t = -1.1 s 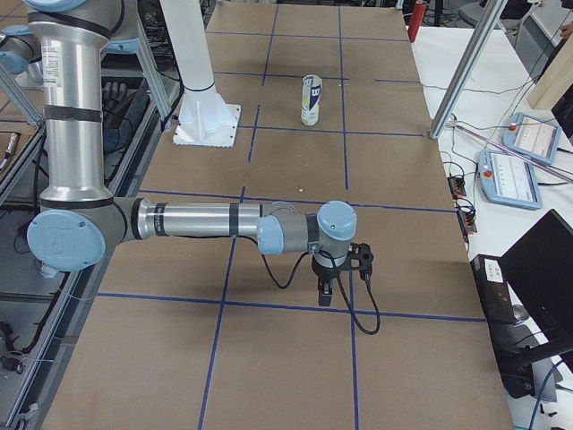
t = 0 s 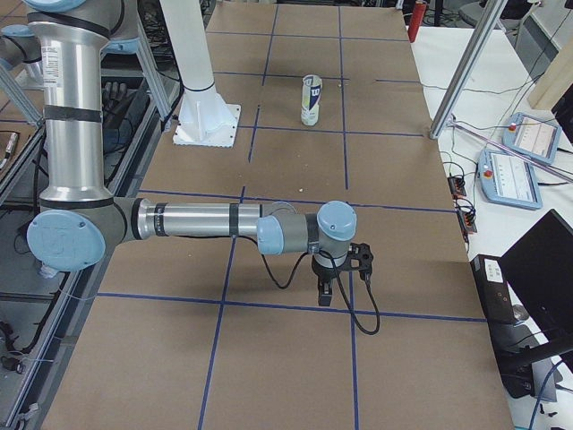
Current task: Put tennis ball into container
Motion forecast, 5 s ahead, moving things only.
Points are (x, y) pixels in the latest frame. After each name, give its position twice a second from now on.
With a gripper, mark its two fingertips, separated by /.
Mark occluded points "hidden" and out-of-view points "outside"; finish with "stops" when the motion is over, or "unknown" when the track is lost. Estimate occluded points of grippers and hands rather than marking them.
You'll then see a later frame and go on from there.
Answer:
left gripper (far arm): outside outside (333, 59)/(332, 53) (329, 72)/(328, 65) (324, 84)/(324, 76) (320, 87)/(320, 80) (317, 83)/(317, 76) (315, 78)/(314, 72) (314, 75)/(313, 69) (316, 72)/(314, 66) (318, 70)/(315, 63)

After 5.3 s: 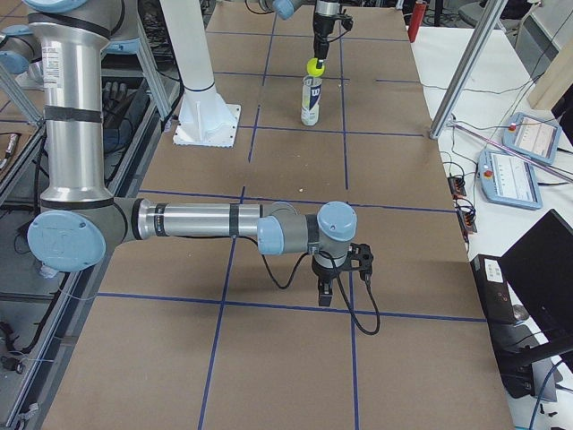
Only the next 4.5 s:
yellow tennis ball: (315, 67) (314, 73) (313, 79) (312, 85) stops
left gripper (far arm): (319, 68)/(316, 62) (318, 66)/(315, 59) (318, 63)/(314, 56) (317, 61)/(313, 53) (328, 41)/(325, 34) (340, 19)/(338, 13) outside outside outside outside

